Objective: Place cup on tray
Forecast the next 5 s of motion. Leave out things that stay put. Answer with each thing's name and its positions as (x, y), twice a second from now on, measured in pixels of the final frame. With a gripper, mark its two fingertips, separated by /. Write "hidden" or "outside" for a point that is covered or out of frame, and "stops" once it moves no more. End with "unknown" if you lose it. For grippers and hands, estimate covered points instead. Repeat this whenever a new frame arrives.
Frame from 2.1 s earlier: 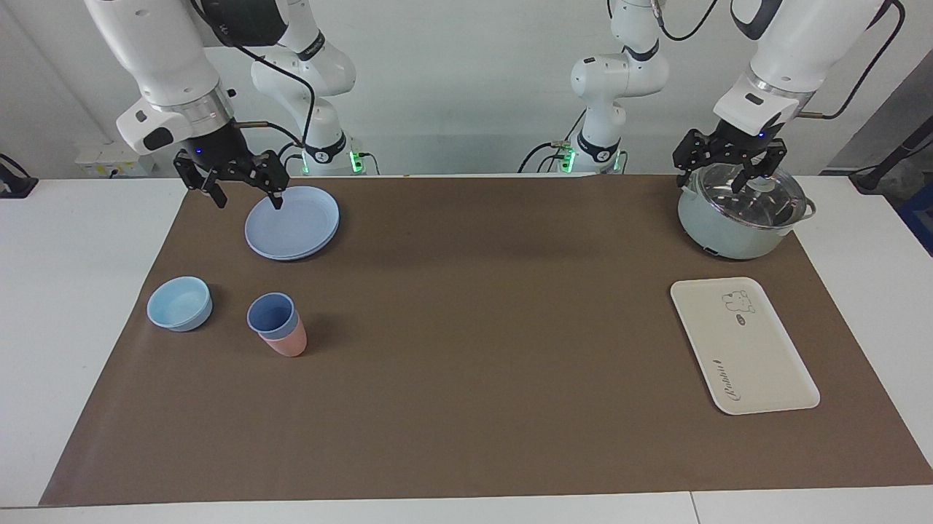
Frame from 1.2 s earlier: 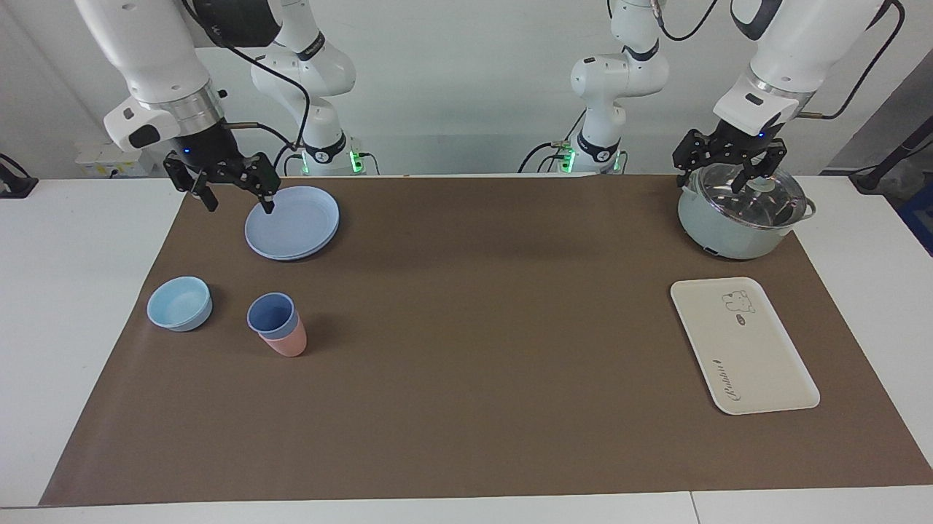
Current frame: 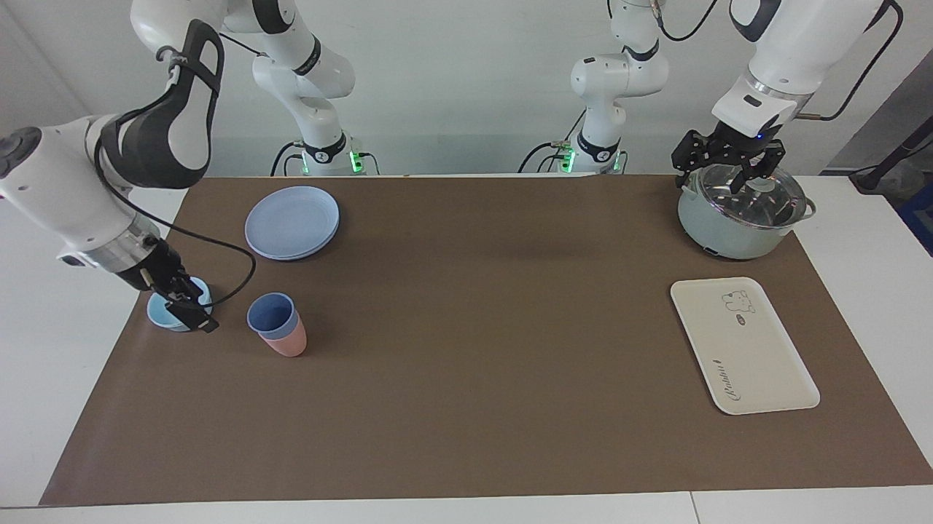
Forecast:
blue cup: (277, 322) (277, 322) (277, 322) (277, 322) (291, 317) (335, 300) (424, 274) (460, 256) (469, 250) (469, 251) (492, 232)
pink cup: (283, 332) (283, 332) (283, 332) (283, 332) (297, 327) (339, 312) (424, 288) (457, 270) (466, 265) stops
robot's left gripper: (682, 184)/(733, 189) (682, 184)/(733, 189) (682, 184)/(733, 189) (681, 184)/(733, 189) (681, 184)/(732, 189) (676, 185)/(726, 189) (599, 203)/(645, 201) (503, 213)/(543, 212) (484, 241)/(518, 238) (484, 254)/(497, 253) (495, 241)/(497, 240)
robot's right gripper: (200, 298)/(214, 328) (226, 328)/(229, 364) (257, 326)/(261, 363) (281, 320)/(283, 357) (297, 317)/(298, 347) (340, 300)/(343, 330) (427, 273)/(431, 304) (459, 255)/(466, 284) stops

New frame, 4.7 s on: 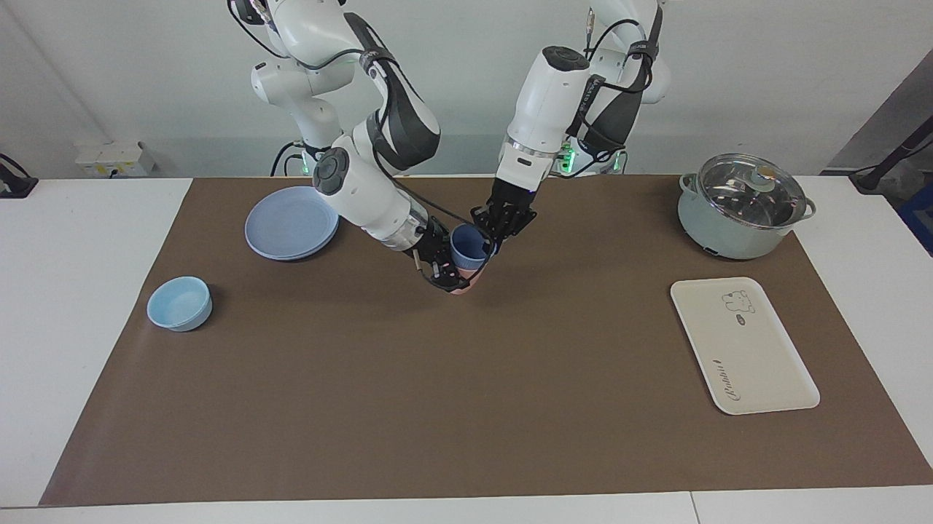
blue cup: (468, 252) (511, 217) (615, 227) (702, 255) (744, 305) (745, 316) stops
pink cup: (465, 266) (466, 265) (441, 280) (383, 301) (287, 318) (262, 324) stops
robot's left gripper: (487, 252)/(491, 252) (527, 214)/(530, 214) (649, 219)/(652, 218) (761, 268)/(764, 268) (778, 308)/(780, 307) (764, 310)/(787, 309) (768, 264)/(814, 269) (701, 233)/(748, 239) (634, 220)/(679, 223) (659, 189)/(710, 195) (697, 192)/(749, 198)
robot's right gripper: (459, 256)/(466, 285) (461, 254)/(468, 283) (440, 269)/(443, 300) (354, 299)/(347, 331) (286, 307)/(271, 339) (271, 314)/(256, 345) (261, 312)/(244, 346) (217, 302)/(223, 329) (195, 291)/(231, 298) (232, 274)/(277, 273) (248, 255)/(298, 253)

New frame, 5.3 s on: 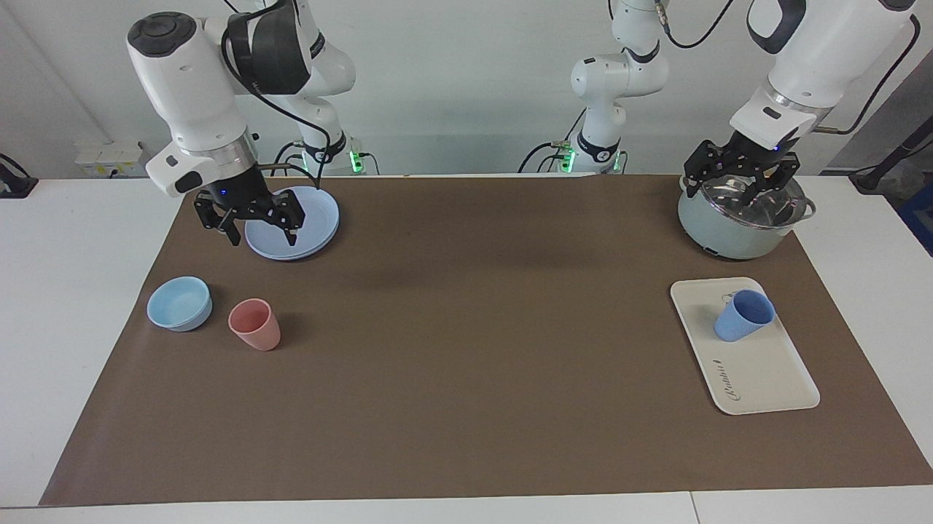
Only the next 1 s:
robot's right gripper: (240, 242)/(292, 242) (229, 214)/(282, 218) (214, 196)/(263, 203)

